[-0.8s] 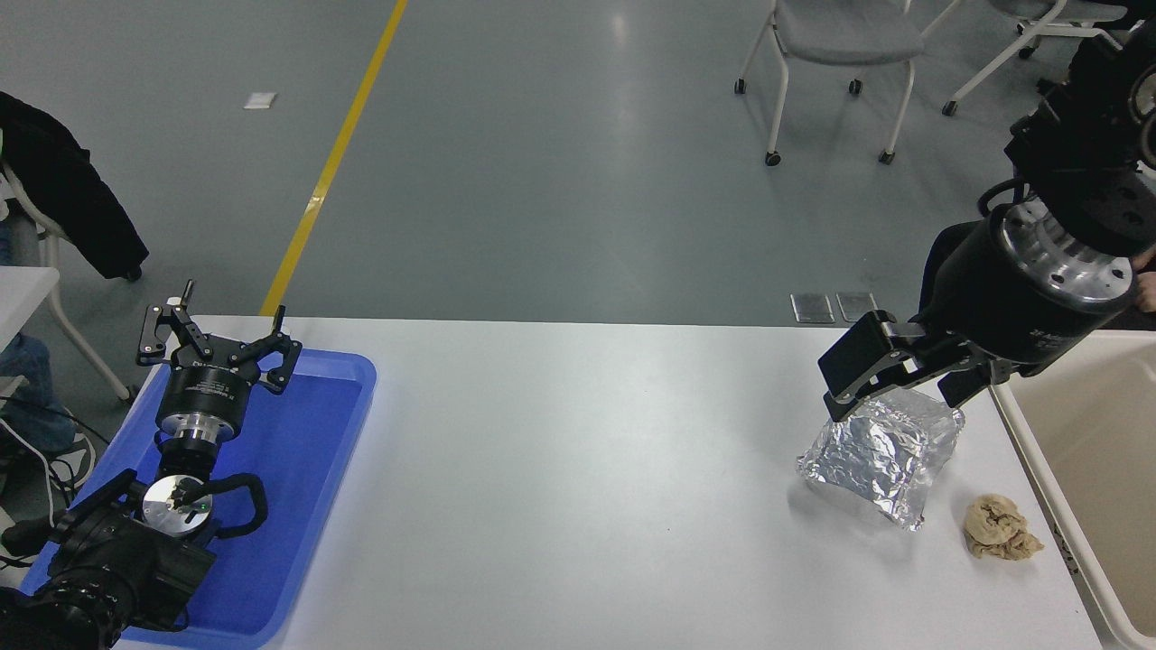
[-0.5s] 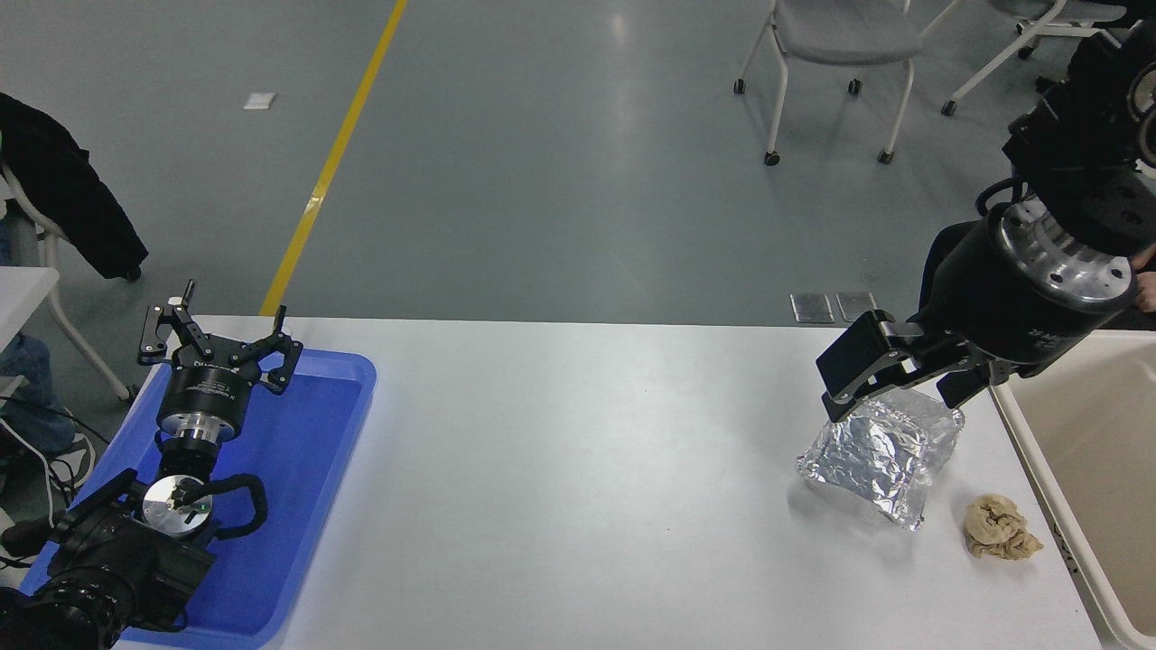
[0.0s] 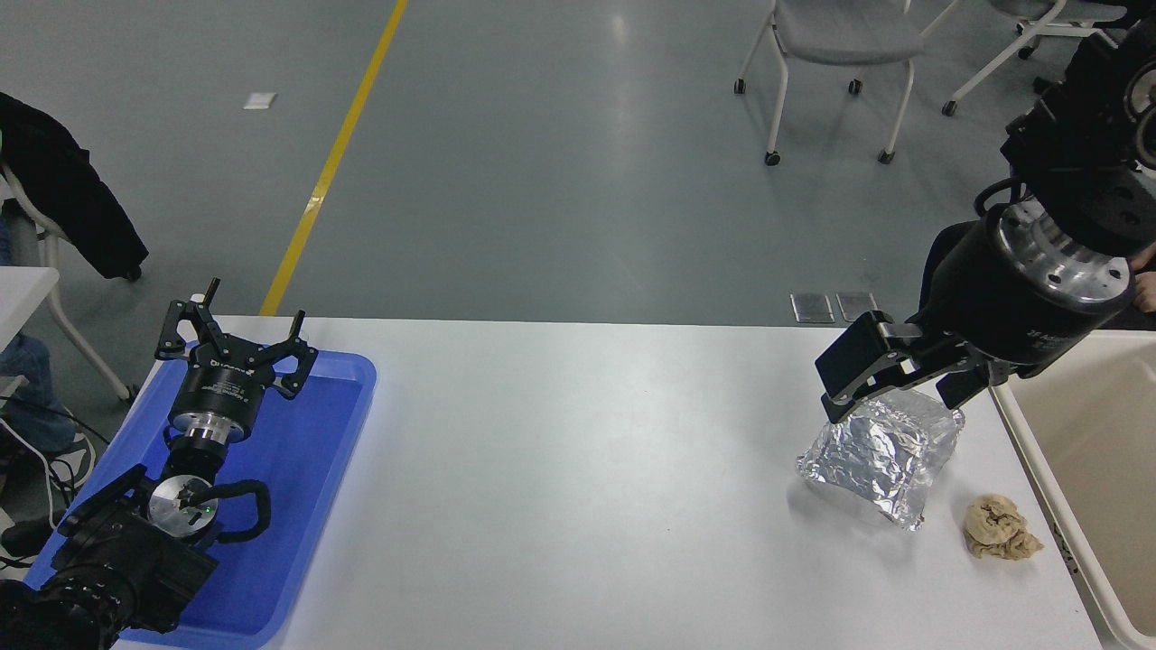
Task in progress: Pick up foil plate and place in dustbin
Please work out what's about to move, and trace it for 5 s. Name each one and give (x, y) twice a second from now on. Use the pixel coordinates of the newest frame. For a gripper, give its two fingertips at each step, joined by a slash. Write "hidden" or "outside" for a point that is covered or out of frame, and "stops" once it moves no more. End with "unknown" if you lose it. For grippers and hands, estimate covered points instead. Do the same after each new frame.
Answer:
crinkled foil plate: (881, 446) (881, 446) (881, 446) (881, 446) (881, 446) (881, 446) (881, 446) (881, 446) (888, 455) (897, 450) (914, 422)
robot's right gripper: (843, 411)/(950, 399) (848, 412)/(952, 401) (871, 396)/(968, 386) (907, 381)/(997, 373) (929, 396)/(1015, 395) (921, 416)/(1002, 427) (920, 435)/(998, 452) (927, 456)/(986, 470) (942, 472)/(942, 472) (936, 456)/(936, 456) (976, 416)/(976, 416)

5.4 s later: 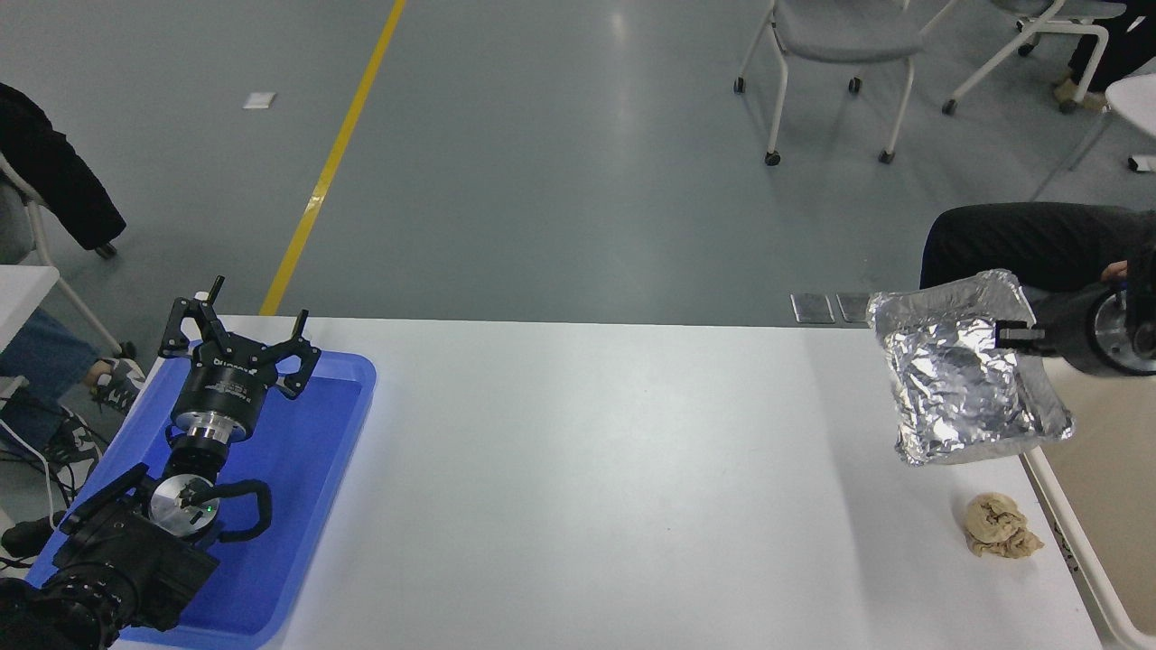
crinkled foil plate: (966, 368) (1015, 331) (1098, 337) (1137, 330) (1142, 385) (1130, 424) (1115, 453) hidden hidden hidden hidden
robot's right gripper: (1034, 344)/(1034, 344) (1090, 299)/(1090, 299) outside outside outside outside outside (1105, 376)/outside (975, 368)/(1059, 358) (842, 371)/(927, 363) (726, 385)/(822, 382)

